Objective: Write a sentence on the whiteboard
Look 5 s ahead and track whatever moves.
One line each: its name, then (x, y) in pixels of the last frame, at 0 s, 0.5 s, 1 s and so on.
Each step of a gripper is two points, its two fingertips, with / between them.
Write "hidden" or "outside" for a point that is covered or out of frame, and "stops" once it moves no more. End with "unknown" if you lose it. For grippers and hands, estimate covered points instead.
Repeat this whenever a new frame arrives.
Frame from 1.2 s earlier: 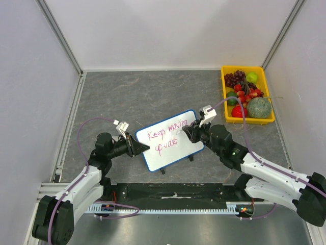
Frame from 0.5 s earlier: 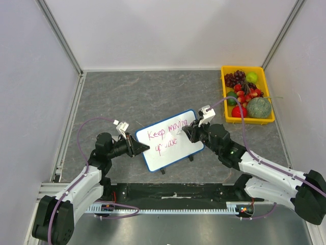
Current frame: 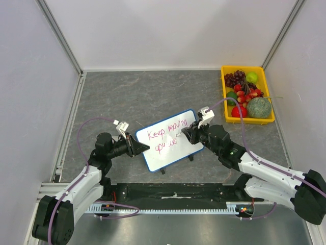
white marker with magenta cap: (188, 129) (189, 132) (190, 133) (192, 134) (194, 132) (195, 130) (194, 130) (193, 132) (193, 134) (193, 135) (194, 138)
robot's right gripper: (183, 129)/(184, 128) (183, 132)/(184, 131) (184, 134)/(185, 133) (185, 135)/(186, 134) (188, 132)/(189, 132) (192, 129)/(193, 128) (189, 130)/(190, 130) (188, 133)/(189, 132) (188, 133)/(189, 133) (189, 133)/(190, 133) (191, 137)/(192, 136)

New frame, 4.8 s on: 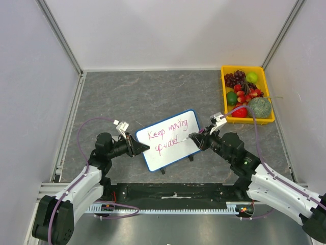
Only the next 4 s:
white marker with magenta cap: (193, 135) (195, 142) (196, 157) (195, 163) (193, 164) stops
robot's left gripper: (148, 146)/(148, 146) (148, 146)/(148, 146) (148, 146)/(148, 146) (146, 145)/(148, 146) (144, 144)/(149, 146) (138, 141)/(145, 144) (125, 137)/(135, 137) (118, 132)/(131, 130) (119, 128)/(132, 124)
robot's right gripper: (190, 134)/(191, 134) (191, 142)/(192, 141) (193, 157)/(194, 157) (195, 167)/(195, 167) (193, 169)/(200, 168) (193, 166)/(205, 165) (194, 161)/(207, 159) (196, 153)/(210, 151) (198, 144)/(213, 142)

